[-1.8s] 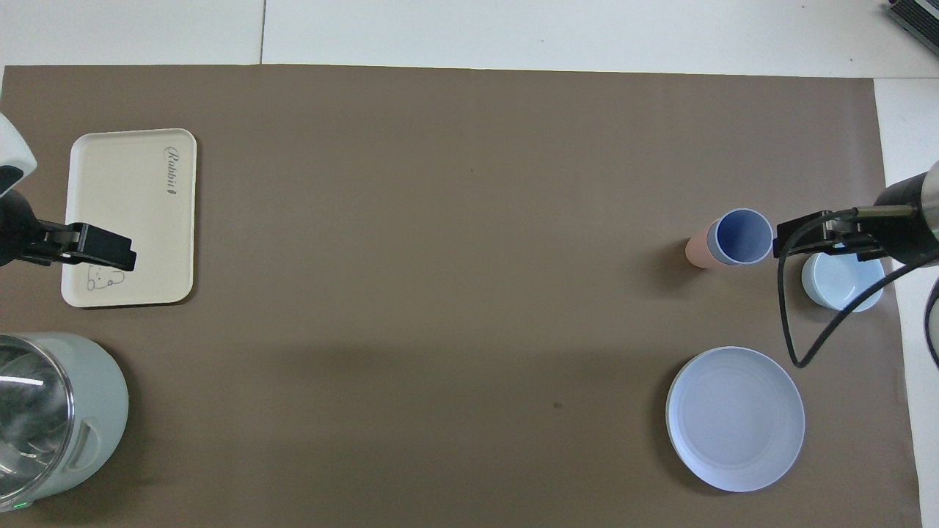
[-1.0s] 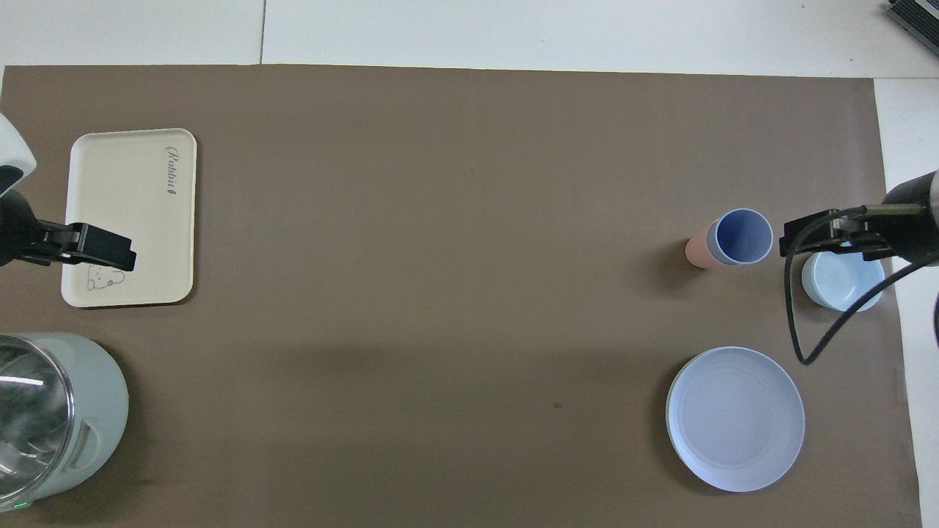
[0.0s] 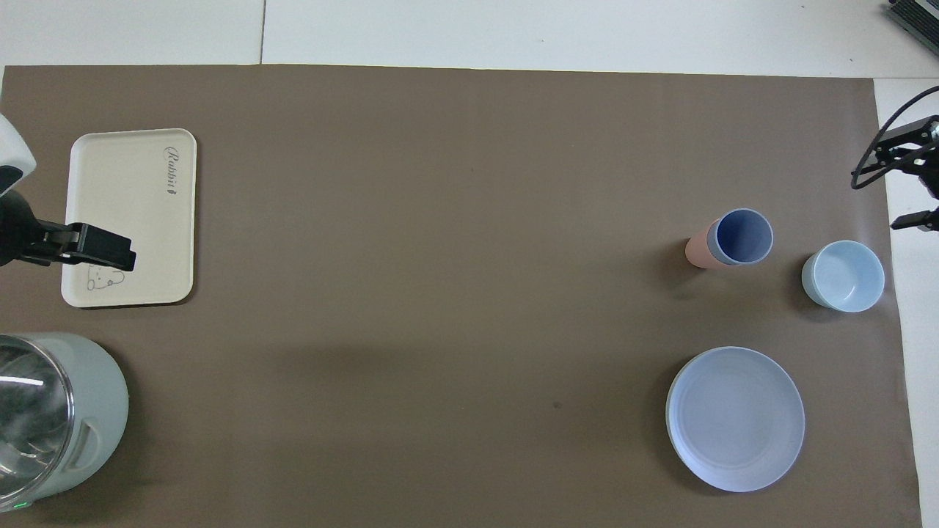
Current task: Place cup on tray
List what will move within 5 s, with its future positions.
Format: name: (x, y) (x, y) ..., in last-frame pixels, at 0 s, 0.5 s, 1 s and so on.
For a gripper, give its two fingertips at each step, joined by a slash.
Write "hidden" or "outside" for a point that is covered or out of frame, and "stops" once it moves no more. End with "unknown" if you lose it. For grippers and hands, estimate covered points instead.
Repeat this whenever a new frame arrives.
blue cup: (735, 239) (735, 239) (735, 239) (735, 239) (734, 240) (719, 239) (682, 237) (625, 229) (523, 219) (475, 216) (471, 212)
pink cup: (719, 245) (719, 245) (719, 245) (719, 245) (718, 245) (706, 244) (675, 241) (622, 234) (530, 230) (486, 228) (481, 224)
robot's left gripper: (126, 260)/(46, 256) (126, 260)/(46, 256) (125, 260)/(46, 256) (125, 260)/(46, 256) (125, 260)/(46, 256) (125, 260)/(46, 256) (125, 260)/(46, 256) (135, 260)/(56, 257) (297, 215)/(228, 242) (419, 197)/(363, 241) (444, 213)/(418, 233)
robot's right gripper: (897, 220)/(859, 171) (837, 225)/(815, 175) (785, 248)/(770, 200) (742, 261)/(731, 215) (725, 275)/(715, 229) (695, 269)/(690, 228) (654, 262)/(648, 222) (591, 263)/(582, 218) (517, 259)/(517, 211) (475, 261)/(478, 211) (477, 256)/(480, 206)

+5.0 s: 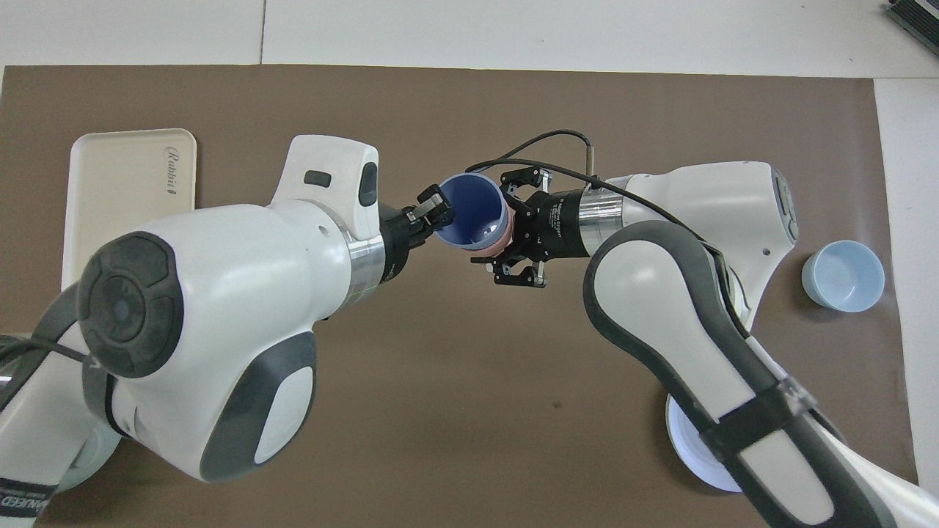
blue cup: (472, 213) (442, 193) (411, 173) (283, 174) (144, 183) (109, 201) (111, 218) (112, 220) (113, 220) hidden (113, 220)
pink cup: (481, 224) (486, 215) (490, 206) (572, 187) (659, 182) (694, 209) (707, 233) (707, 240) (705, 246) (696, 251) (693, 254)
robot's left gripper: (444, 213)/(418, 233) (437, 213)/(434, 216) (370, 185)/(367, 188) (221, 168)/(218, 170) (75, 181)/(72, 183) (63, 207)/(60, 208) (85, 205)/(61, 210) (89, 202)/(25, 197) (176, 246)/(111, 239) (207, 254)/(136, 250) (151, 247)/(70, 242)
robot's right gripper: (477, 256)/(480, 206) (480, 250)/(485, 201) (486, 241)/(493, 192) (564, 209)/(575, 162) (649, 217)/(656, 173) (675, 243)/(678, 200) (682, 256)/(684, 215) (681, 263)/(682, 223) (682, 266)/(685, 227) (670, 272)/(673, 233) (670, 277)/(674, 230)

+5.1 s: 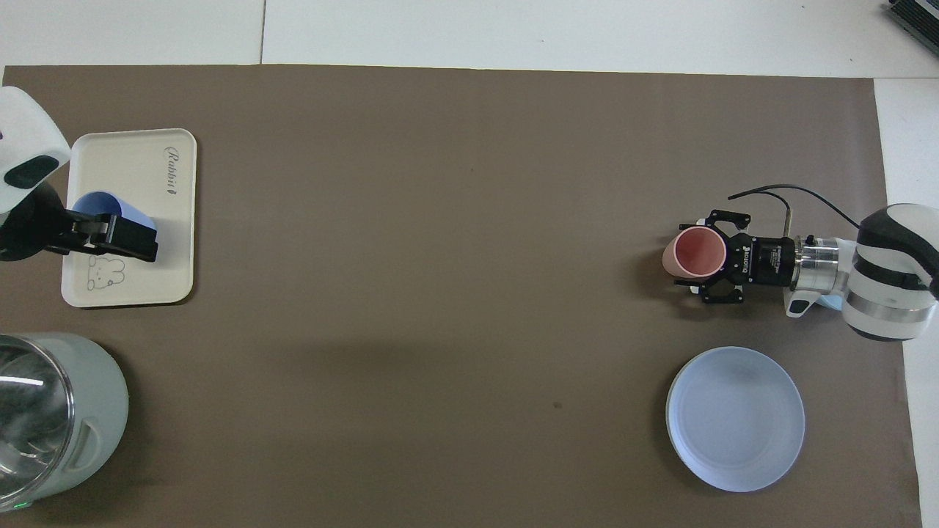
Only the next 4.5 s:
robot's left gripper: (147, 251)/(65, 245) (121, 246)/(36, 242) (127, 247)/(42, 243) stops
robot's right gripper: (673, 278)/(678, 227) (701, 271)/(707, 220) (762, 264)/(752, 216) (793, 264)/(749, 230) (797, 262)/(732, 247) (847, 232)/(767, 218) (847, 245)/(767, 231) (857, 253)/(777, 240) (856, 251)/(777, 239) unknown

